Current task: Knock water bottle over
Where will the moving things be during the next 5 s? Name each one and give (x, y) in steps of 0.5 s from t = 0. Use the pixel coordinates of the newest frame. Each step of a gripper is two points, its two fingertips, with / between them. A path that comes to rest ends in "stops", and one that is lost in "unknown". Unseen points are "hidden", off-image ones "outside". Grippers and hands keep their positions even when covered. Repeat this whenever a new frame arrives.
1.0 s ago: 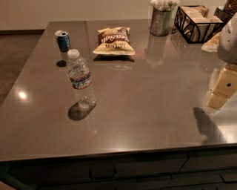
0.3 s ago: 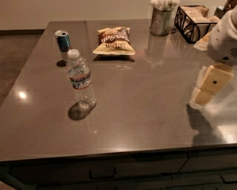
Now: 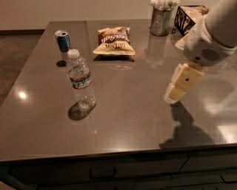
clear plastic water bottle: (81, 80) (81, 80) (81, 80) (81, 80) (81, 80) (81, 76) (86, 67) (103, 64) (120, 71) (127, 78) (129, 84)
robot gripper with beige fingers: (169, 101)/(173, 81) (131, 98)/(137, 79) (99, 101)/(106, 81) (79, 97)/(87, 79) (64, 89)/(74, 73) (65, 79)/(70, 73) (68, 69)/(71, 65) (87, 67)/(89, 63) (106, 77)/(107, 71) (113, 85)/(114, 79) (115, 93)/(116, 85)

